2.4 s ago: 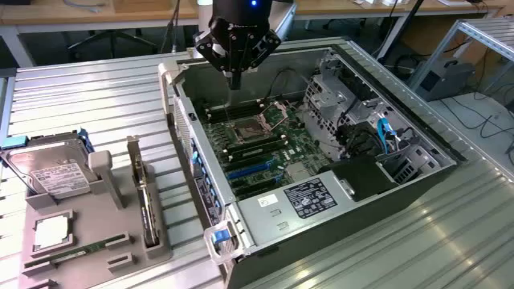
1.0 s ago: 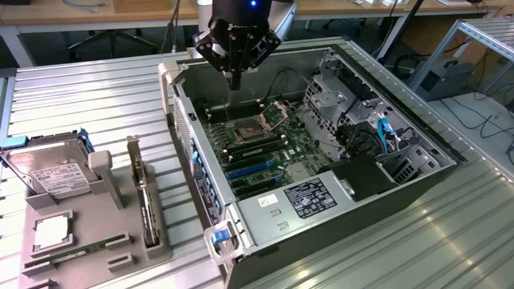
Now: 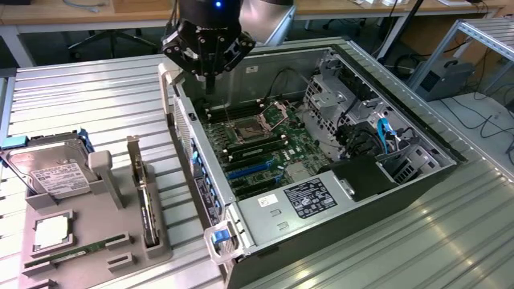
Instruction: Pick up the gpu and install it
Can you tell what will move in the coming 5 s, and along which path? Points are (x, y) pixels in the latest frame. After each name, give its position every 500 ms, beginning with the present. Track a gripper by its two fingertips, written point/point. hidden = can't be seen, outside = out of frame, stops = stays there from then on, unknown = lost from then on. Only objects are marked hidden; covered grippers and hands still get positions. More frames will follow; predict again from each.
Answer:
black two-finger robot gripper: (208, 92)/(213, 92) (196, 95)/(201, 95) (185, 97)/(190, 96) (175, 99)/(180, 98) (169, 100)/(174, 100) (163, 101)/(169, 100) (158, 102)/(164, 101) (153, 103)/(159, 102) (144, 105)/(150, 104) (131, 107)/(137, 107) (125, 109)/(132, 109)

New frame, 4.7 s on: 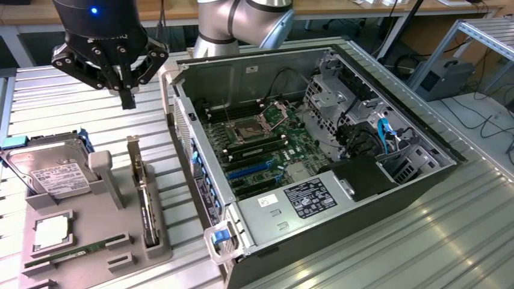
black two-finger robot gripper: (126, 108)/(133, 108) (124, 110)/(131, 109) (124, 120)/(131, 120) (124, 131)/(131, 130) (123, 141)/(130, 140) (121, 142)/(128, 141) (119, 143)/(126, 142) (119, 143)/(126, 142) (118, 143)/(127, 142) (115, 144)/(130, 141) (116, 147)/(132, 144)

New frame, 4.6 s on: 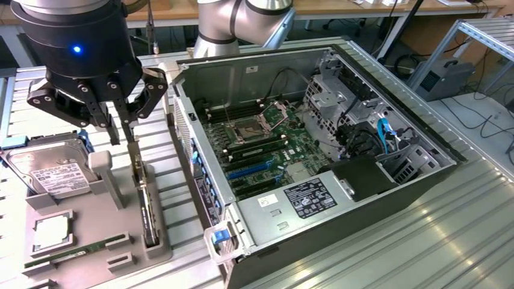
black two-finger robot gripper: (115, 144)/(131, 141) (116, 148)/(132, 145) (118, 153)/(134, 150) (120, 159)/(135, 157) (122, 166)/(136, 163) (122, 169)/(138, 167) (121, 172)/(141, 169) (121, 175)/(143, 172) stops

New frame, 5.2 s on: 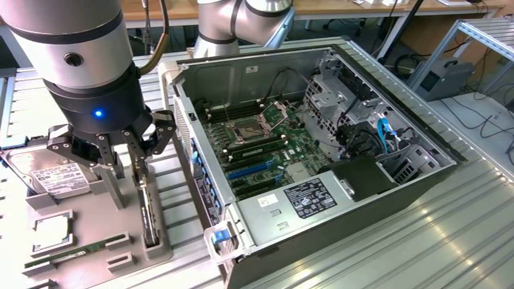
black two-finger robot gripper: (120, 177)/(145, 173) (121, 180)/(145, 176) (122, 182)/(145, 178) (124, 186)/(147, 182) (125, 190)/(148, 185) (127, 194)/(149, 189) (127, 195)/(149, 190) (128, 196)/(150, 191) (129, 198)/(151, 193) (131, 202)/(153, 197) (133, 206)/(154, 201)

